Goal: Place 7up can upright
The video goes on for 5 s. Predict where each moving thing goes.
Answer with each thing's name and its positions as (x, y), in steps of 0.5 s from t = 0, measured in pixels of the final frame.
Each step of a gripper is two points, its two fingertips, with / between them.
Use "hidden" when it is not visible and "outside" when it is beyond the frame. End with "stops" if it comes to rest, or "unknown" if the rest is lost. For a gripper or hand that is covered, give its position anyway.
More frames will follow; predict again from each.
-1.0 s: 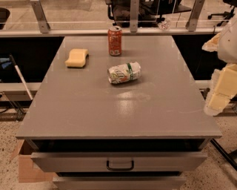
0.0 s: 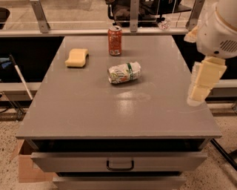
white and green 7up can: (124, 73) (124, 73) (124, 73) (124, 73) (124, 73) (124, 73) (124, 73) (124, 73) (124, 73) (122, 65) (119, 56)
robot gripper: (193, 103)/(186, 39) (171, 93)/(160, 37) (154, 88)/(141, 39) (147, 89)/(131, 43) (139, 89)/(121, 46) (137, 88)/(119, 48) (134, 86)/(117, 50) (128, 86)/(113, 55) (121, 84)/(113, 67) (117, 74)/(110, 57) (113, 65)/(107, 46)

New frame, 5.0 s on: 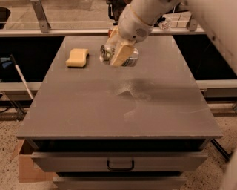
white and green 7up can: (119, 56) (118, 56) (116, 57) (126, 51) (130, 54) (133, 57) (136, 61) (135, 63) (135, 66) (138, 70) (140, 72)
robot gripper: (113, 65)/(107, 46) (111, 65)/(111, 43) (110, 65)/(115, 40) (117, 56)/(129, 36) (121, 56)/(134, 39) (124, 59)/(137, 43) (127, 62)/(139, 47) (127, 64)/(140, 50) (126, 66)/(140, 52) (127, 74)/(144, 51) (130, 81)/(155, 49)

